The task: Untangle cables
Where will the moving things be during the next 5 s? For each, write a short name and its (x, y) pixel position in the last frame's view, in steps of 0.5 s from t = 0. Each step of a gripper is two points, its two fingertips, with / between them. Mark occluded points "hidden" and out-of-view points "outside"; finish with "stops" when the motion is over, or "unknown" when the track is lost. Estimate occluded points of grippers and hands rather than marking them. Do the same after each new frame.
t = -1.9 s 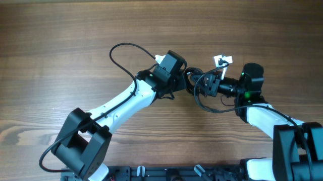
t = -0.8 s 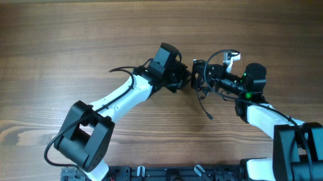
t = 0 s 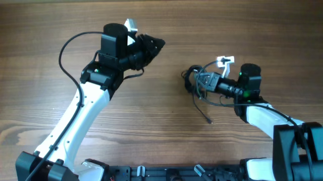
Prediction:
tangled black cable bundle: (193, 83) (192, 72) (192, 78) (191, 78) (187, 89) (187, 89) (187, 90) (185, 90) (176, 78) (174, 74) (176, 72)
robot's left gripper: (160, 46)/(164, 42) (179, 81)/(192, 82) (181, 74)/(181, 74) (166, 78)/(185, 67) (174, 68)/(191, 82) (183, 76)/(195, 88) (183, 75)/(198, 88) (187, 83)/(188, 83) (160, 61)/(160, 61) (172, 69)/(172, 69) (178, 72)/(178, 72)
robot's right gripper: (195, 75)/(195, 75) (193, 64)/(193, 64) (191, 68)/(191, 70) (197, 64)/(197, 64) (192, 74)/(192, 75) (192, 74)/(192, 75) (193, 77)/(193, 77) (193, 73)/(192, 80) (181, 79)/(183, 84) (174, 86)/(174, 86) (184, 78)/(184, 78)

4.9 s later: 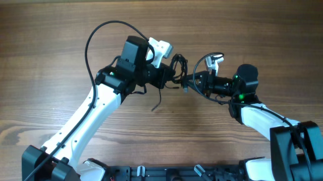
tangled black cable bundle: (177, 72) (172, 70) (169, 69) (179, 75) (188, 80) (180, 78) (180, 79) (184, 82) (173, 69) (180, 73) (185, 71)
robot's left gripper: (174, 73)/(174, 73) (196, 87)/(196, 87) (165, 65)/(165, 65) (178, 79)/(178, 79) (179, 80)/(182, 83) (178, 76)/(184, 77) (169, 65)/(169, 65) (181, 78)/(181, 78) (170, 65)/(170, 65) (177, 69)/(177, 69) (178, 70)/(178, 70)
robot's right gripper: (183, 78)/(183, 79) (184, 70)/(185, 71) (201, 62)/(202, 62) (194, 78)/(194, 70) (190, 77)/(190, 77) (192, 82)/(192, 82) (191, 85)/(191, 83) (204, 67)/(207, 70) (187, 85)/(188, 84) (186, 77)/(187, 76) (185, 81)/(185, 81)

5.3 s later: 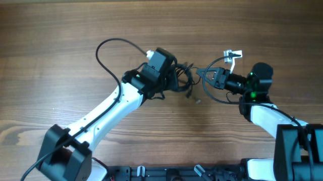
tangled black cable bundle: (183, 78) (186, 81) (190, 83) (190, 83) (190, 83) (185, 83) (175, 85) (165, 87) (156, 85) (149, 80) (141, 74)
robot's left gripper: (173, 79)/(174, 78) (162, 71)/(186, 73) (163, 69)/(180, 68) (163, 71)/(176, 71) (167, 78)/(176, 78) (149, 84)/(162, 84) (129, 96)/(139, 93) (149, 94)/(149, 94) (148, 66)/(148, 66) (167, 76)/(167, 76) (156, 70)/(156, 70)
robot's right gripper: (198, 71)/(198, 71) (198, 78)/(207, 85) (202, 77)/(213, 85) (210, 74)/(224, 83) (211, 74)/(224, 83) (211, 74)/(224, 83) (211, 74)/(225, 83) (211, 74)/(225, 83) (205, 74)/(213, 88) (180, 70)/(181, 75) (233, 61)/(233, 61)

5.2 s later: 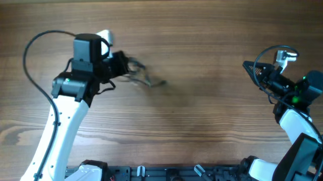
tangled black cable bundle: (139, 72) (178, 78) (179, 83) (160, 77) (178, 73) (177, 72) (165, 73) (163, 75) (155, 77) (147, 79) (148, 83)
robot's left gripper: (129, 60)/(129, 60) (170, 69)/(170, 69) (172, 83)/(172, 83) (165, 60)/(165, 60) (183, 72)/(183, 72) (146, 51)/(146, 51) (159, 49)/(159, 49) (159, 52)/(159, 52) (144, 55)/(144, 55) (138, 58)/(138, 58) (138, 60)/(138, 60)
robot's right gripper: (244, 63)/(244, 63) (199, 72)/(200, 78) (208, 64)/(208, 64) (219, 65)/(218, 71) (199, 75)/(199, 75) (224, 80)/(226, 86) (219, 81)/(225, 94) (219, 80)/(226, 95) (196, 87)/(204, 99) (181, 87)/(189, 97) (166, 84)/(174, 90)

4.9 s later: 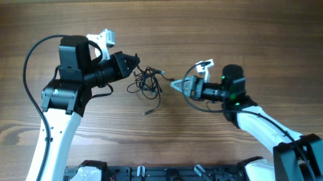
tangled black cable bundle: (148, 83) (147, 83) (158, 89) (157, 90) (174, 76) (183, 77) (185, 87) (189, 92) (191, 93) (186, 94) (186, 93)
robot's left gripper: (138, 60)/(138, 60) (138, 60)/(138, 60) (155, 66)/(155, 66) (155, 69)/(155, 69) (92, 76)/(92, 76) (120, 68)/(121, 68) (149, 78)/(164, 74) (162, 91)/(179, 92) (167, 83)/(183, 84) (148, 79)/(170, 71) (165, 82)/(187, 82)
robot's right gripper: (172, 84)/(178, 88) (161, 71)/(167, 84) (163, 70)/(167, 82) (165, 79)/(165, 80) (214, 61)/(213, 61) (203, 64)/(203, 64) (194, 70)/(194, 71) (206, 87)/(210, 94) (212, 81)/(224, 94) (188, 86)/(192, 87) (189, 89)/(189, 89)

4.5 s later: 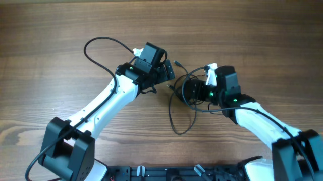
tangled black cable bundle: (186, 94) (186, 93) (177, 91) (155, 84) (170, 82) (189, 80) (183, 67) (185, 86) (189, 93) (185, 84) (179, 75)
robot's left gripper: (148, 79)/(170, 71) (165, 82)/(187, 82) (171, 97)/(172, 97) (134, 91)/(134, 91) (161, 78)/(161, 78) (183, 77)/(183, 77) (169, 62)/(169, 62) (165, 65)/(178, 64) (186, 84)/(201, 84) (197, 75)/(197, 75) (186, 53)/(186, 53)
robot's right gripper: (188, 86)/(192, 87) (189, 89)/(189, 89) (196, 84)/(196, 84) (250, 84)/(250, 84) (224, 83)/(229, 87) (191, 83)/(200, 88) (192, 68)/(192, 68) (202, 85)/(215, 101) (234, 77)/(246, 95) (226, 88)/(240, 105) (194, 85)/(203, 86)

